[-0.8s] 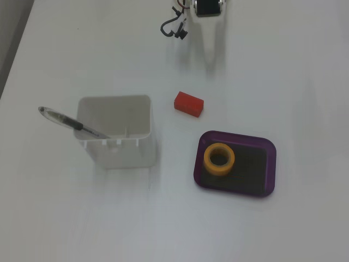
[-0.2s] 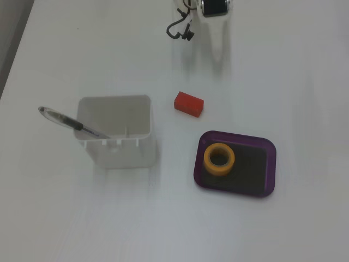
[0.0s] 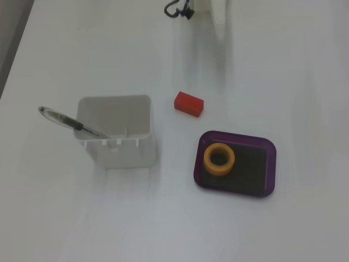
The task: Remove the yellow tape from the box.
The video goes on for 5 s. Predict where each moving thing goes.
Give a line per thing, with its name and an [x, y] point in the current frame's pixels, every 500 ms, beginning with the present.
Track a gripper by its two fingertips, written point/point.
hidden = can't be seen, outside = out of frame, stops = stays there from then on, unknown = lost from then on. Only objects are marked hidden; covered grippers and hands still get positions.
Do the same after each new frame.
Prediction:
yellow tape roll: [219, 159] [219, 159] [219, 159] [221, 157] [222, 155] [224, 148] [225, 90] [240, 91] [242, 94] [244, 97] [246, 100]
gripper: [221, 42]/[221, 42] [244, 85]/[245, 86] [232, 128]/[234, 138] [224, 136]/[227, 147] [222, 142]/[223, 145] [224, 139]/[224, 139] [225, 85]/[225, 85] [238, 84]/[238, 84] [235, 93]/[235, 93] [247, 88]/[247, 88] [244, 86]/[247, 92]

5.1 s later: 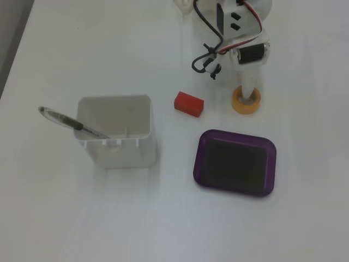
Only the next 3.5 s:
gripper: [243, 84]/[247, 93] [254, 42]/[260, 44] [213, 45]/[214, 43] [208, 61]/[208, 64] [207, 61]/[207, 62] stops

